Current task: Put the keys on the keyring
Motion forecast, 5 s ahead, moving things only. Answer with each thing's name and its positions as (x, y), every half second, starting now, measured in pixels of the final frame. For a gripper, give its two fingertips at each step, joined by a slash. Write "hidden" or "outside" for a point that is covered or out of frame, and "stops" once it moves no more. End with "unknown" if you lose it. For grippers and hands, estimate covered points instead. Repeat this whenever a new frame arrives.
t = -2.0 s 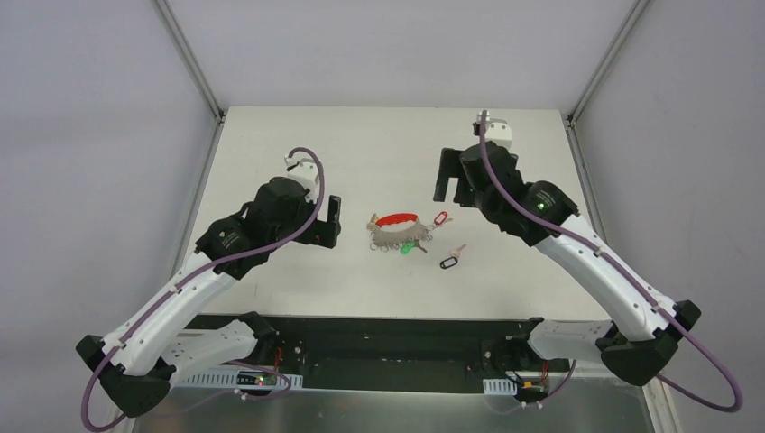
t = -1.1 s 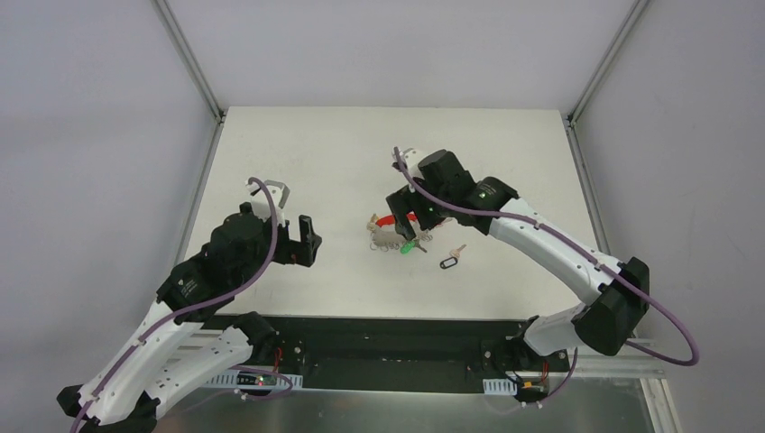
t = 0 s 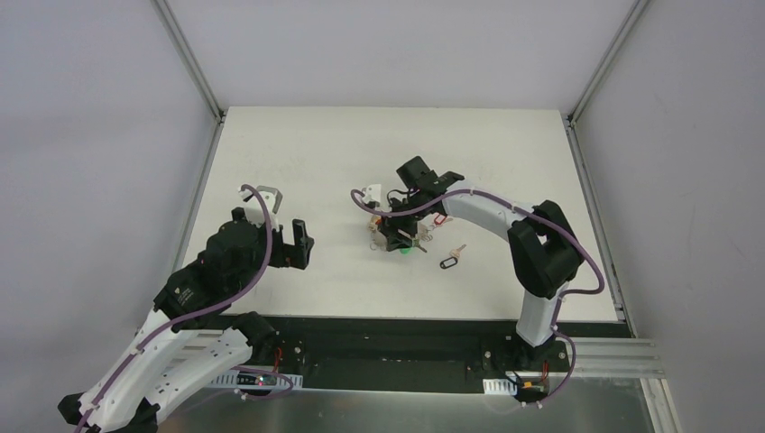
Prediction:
metal keyring with red handle: (398, 231) (398, 231) (398, 231) (398, 231) (398, 231) (398, 231) (398, 232) (396, 235) (394, 237) (380, 251) (388, 265)
key with green tag: (411, 246) (411, 246) (411, 246) (411, 246) (411, 246) (411, 246) (411, 246) (410, 249) (404, 255) (389, 277) (376, 283)
key with red tag: (441, 220) (441, 220) (441, 220) (441, 220) (441, 220) (441, 220) (440, 220) (434, 222) (424, 230) (394, 255) (384, 284)
key with yellow tag: (373, 222) (373, 222) hidden hidden hidden hidden (371, 226) (367, 234) (365, 242) (368, 245) hidden
robot's left gripper: (273, 230)/(312, 239) (273, 231)/(312, 239) (273, 231)/(312, 239) (273, 231)/(311, 239) (273, 231)/(311, 239) (273, 231)/(311, 239) (272, 231)/(311, 239) (272, 231)/(311, 238) (286, 232)/(321, 243) (310, 233)/(339, 251) (340, 232)/(356, 256)
robot's right gripper: (388, 249)/(388, 232) (381, 243)/(381, 230) (377, 244)/(377, 233) (374, 247)/(374, 237) (375, 246)/(374, 239) (375, 247)/(374, 241) (375, 245)/(375, 245) (376, 247)/(376, 247) (372, 238)/(372, 238) (380, 234)/(380, 234) (387, 247)/(387, 247)

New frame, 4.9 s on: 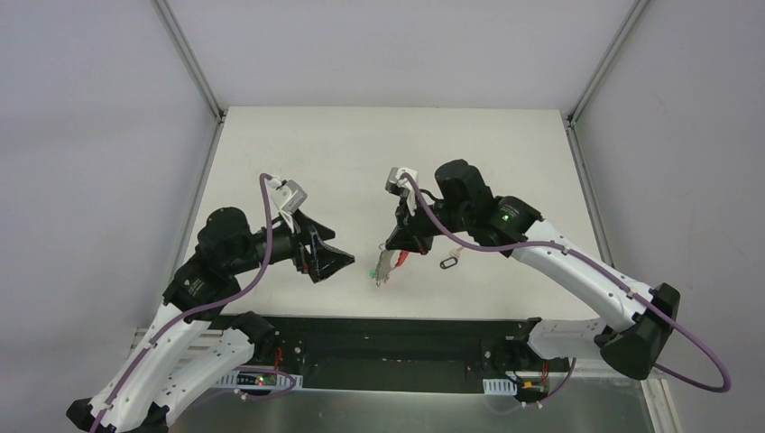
metal keyring with red handle: (388, 262) (381, 287) (367, 274) (364, 278) (362, 286) (360, 289) (358, 272) (355, 274) (357, 281) (355, 279) (352, 276)
key with green tag: (375, 276) (381, 326) (361, 311) (355, 311) (356, 321) (356, 324) (354, 306) (355, 313) (362, 322) (356, 319) (350, 313)
key with red tag: (384, 278) (386, 331) (366, 311) (362, 313) (363, 329) (363, 329) (360, 304) (360, 311) (370, 326) (365, 321) (359, 313)
key with yellow tag: hidden (369, 276) (360, 260) (361, 261) (358, 267) (354, 270) (354, 267) (350, 264) stops
robot's left gripper: (336, 232)/(355, 255) (358, 233)/(361, 258) (361, 244)/(361, 261) (360, 252)/(360, 260) (360, 255)/(360, 259) (359, 259)/(359, 260) (355, 260)/(355, 261) (351, 255)/(351, 256) stops
robot's right gripper: (386, 245)/(387, 245) (383, 264)/(383, 264) (371, 254)/(371, 254) (364, 253)/(364, 253) (362, 255)/(362, 255) (361, 258)/(361, 258) (362, 256)/(365, 248) (359, 277)/(361, 263) (354, 269)/(357, 254) (352, 267)/(354, 254) (351, 266)/(352, 259)

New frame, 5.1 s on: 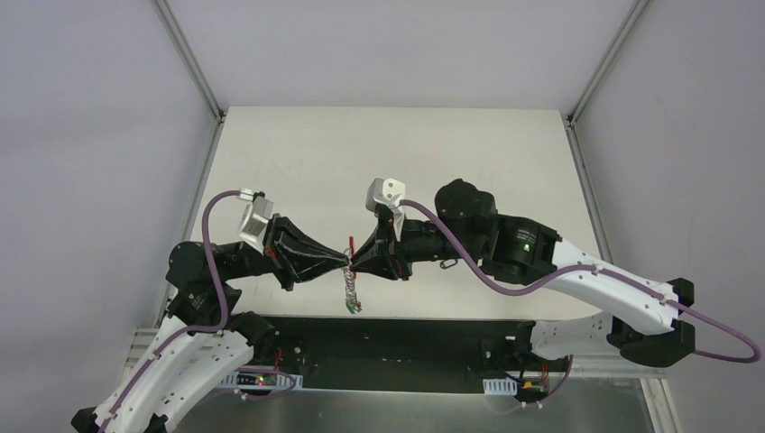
metal keyring with red handle: (350, 274) (353, 284) (363, 286) (409, 285) (433, 275) (457, 262) (478, 255) (484, 258) stops
key with green tag: (350, 307) (356, 322) (355, 319) (399, 321) (423, 309) (444, 298) (461, 289) (460, 285) (468, 287) (463, 293) (463, 293)
key with red tag: (357, 306) (365, 328) (359, 328) (405, 322) (430, 311) (450, 300) (466, 294) (463, 292) (472, 294) (465, 302) (467, 300)
key with yellow tag: (347, 268) (342, 273) (360, 268) (405, 269) (427, 261) (450, 248) (479, 237) (493, 239) (497, 241) (490, 244) (488, 244)
robot's left gripper: (348, 257)/(348, 258) (346, 261)/(346, 262) (341, 251)/(339, 280) (359, 215)/(367, 231) (389, 222)/(402, 228) (427, 225)/(445, 229) (445, 240)/(468, 245) (450, 249)/(472, 256) (453, 251)/(467, 256) (455, 255)/(462, 257) (457, 257)/(458, 257)
robot's right gripper: (350, 266)/(351, 261) (349, 266)/(349, 266) (366, 273)/(366, 273) (412, 273)/(412, 273) (439, 261)/(439, 261) (464, 247)/(465, 246) (489, 239)/(489, 239) (496, 241)/(496, 241) (500, 244)/(500, 244) stops

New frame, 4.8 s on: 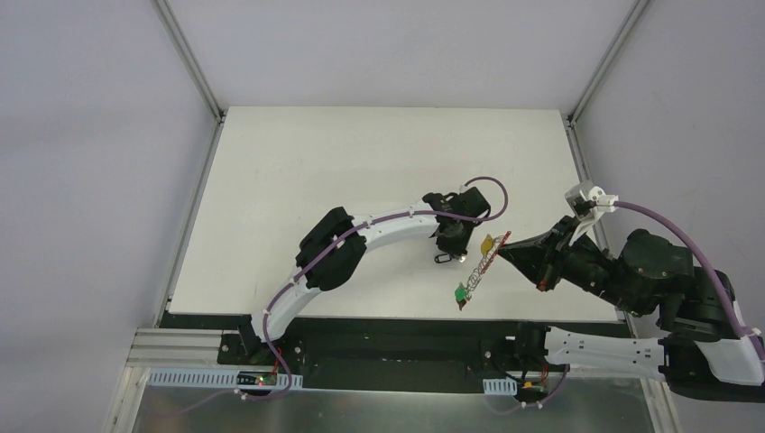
metal keyring with red handle: (484, 263) (489, 260) (485, 267) (474, 271) (452, 266) (418, 258) (403, 258) (398, 262) (392, 262) (395, 263) (400, 263)
key with black tag: (448, 257) (445, 254) (439, 248) (425, 245) (412, 248) (397, 255) (391, 257) (390, 257) (389, 258) (391, 259) (395, 261)
key with green tag: (460, 294) (470, 289) (466, 299) (455, 303) (433, 296) (404, 285) (391, 284) (388, 286) (380, 291) (384, 295) (392, 297)
key with red tag: (463, 303) (474, 295) (470, 308) (459, 312) (439, 302) (409, 291) (398, 293) (396, 296) (386, 298) (391, 299) (401, 302)
key with yellow tag: (486, 245) (490, 243) (488, 249) (476, 253) (454, 250) (422, 241) (405, 238) (399, 240) (398, 246) stops
robot's left gripper: (456, 256)/(459, 257) (454, 256)/(455, 256) (445, 237)/(446, 238) (426, 231)/(427, 232) (414, 236)/(414, 237) (398, 243)/(399, 244) (392, 245)/(393, 246) stops
robot's right gripper: (498, 247)/(498, 247) (498, 247)/(498, 247) (495, 251)/(495, 251) (485, 256)/(485, 256) (459, 255)/(459, 254) (423, 245)/(423, 244) (409, 240)/(409, 240) (400, 243)/(400, 243) (396, 250)/(396, 250) (398, 252)/(398, 252) (403, 253)/(403, 253)

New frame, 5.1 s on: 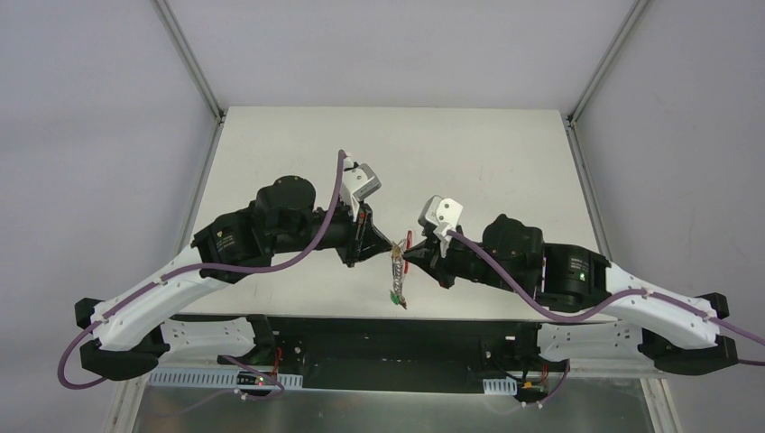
metal keyring with red handle: (402, 263) (405, 266) (397, 279) (396, 276) (387, 281) (386, 290) (388, 279) stops
key with black tag: (396, 262) (399, 267) (391, 280) (388, 280) (384, 286) (384, 287) (382, 284) (378, 285) (379, 284) (380, 283) (374, 285)
key with green tag: (394, 298) (399, 301) (391, 316) (387, 313) (379, 321) (375, 333) (381, 313) (381, 314) (382, 312) (382, 310) (375, 311)
key with red tag: (403, 303) (407, 304) (400, 317) (398, 317) (387, 326) (384, 340) (390, 316) (390, 316) (389, 310) stops
key with yellow tag: (396, 251) (396, 253) (388, 263) (390, 264) (386, 266) (386, 268) (385, 262) stops
robot's left gripper: (391, 242)/(392, 244) (379, 240)/(387, 258) (391, 251)/(393, 274) (388, 259)/(387, 279) (389, 265)/(387, 276) (389, 267)/(388, 276) (386, 267)/(384, 279) (388, 268)/(387, 277) (389, 270)/(389, 272) (389, 264)/(389, 266) (388, 270)/(388, 272)
robot's right gripper: (403, 254)/(403, 253) (407, 257)/(407, 257) (399, 268)/(399, 268) (395, 268)/(395, 268) (388, 271)/(388, 271) (388, 273)/(388, 273) (389, 272)/(389, 272) (388, 272)/(388, 272) (388, 271)/(388, 271) (391, 273)/(392, 267) (412, 284)/(415, 265)

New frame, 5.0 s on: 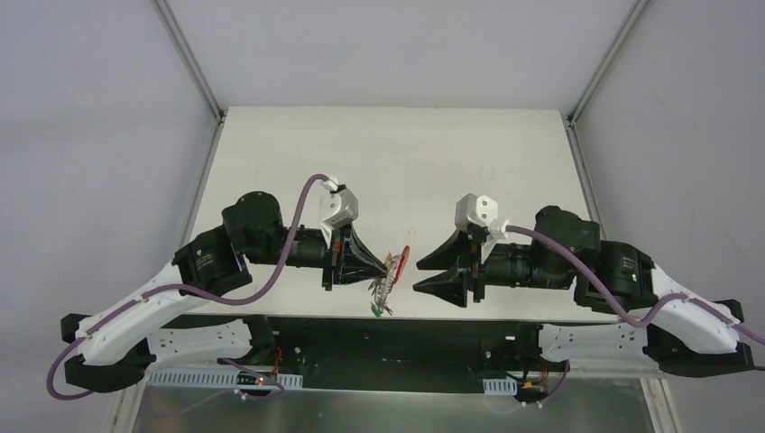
metal keyring with red handle: (390, 276) (385, 307) (379, 313) (376, 315) (375, 316) (375, 315) (377, 315) (379, 307) (377, 300) (379, 302) (382, 311)
key with black tag: (374, 285) (365, 311) (361, 317) (358, 318) (356, 319) (359, 314) (367, 310) stops
key with green tag: (375, 311) (367, 340) (360, 340) (360, 340) (359, 339) (363, 341) (377, 351) (381, 346) (370, 334) (363, 333) (363, 336)
key with red tag: (387, 310) (374, 342) (367, 341) (367, 343) (367, 343) (373, 344) (385, 355) (388, 345) (377, 332) (372, 334) (374, 341)
key with yellow tag: (388, 261) (388, 294) (384, 298) hidden hidden hidden (369, 298) (367, 294) (371, 289) (373, 291) (373, 295)
robot's left gripper: (388, 271)/(388, 272) (383, 301)/(383, 302) (377, 307)/(376, 308) (375, 307)/(375, 308) (373, 306)/(373, 307) (373, 305)/(373, 306) (370, 300)/(369, 307) (362, 280)/(358, 307) (372, 275)/(369, 297) (374, 287)/(373, 291) (373, 290)/(373, 292)
robot's right gripper: (413, 284)/(416, 265) (407, 299)/(406, 277) (388, 305)/(385, 286) (373, 304)/(371, 291) (372, 302)/(371, 295) (372, 300)/(371, 298) (371, 299)/(371, 298) (377, 291)/(377, 290) (373, 285)/(373, 285) stops

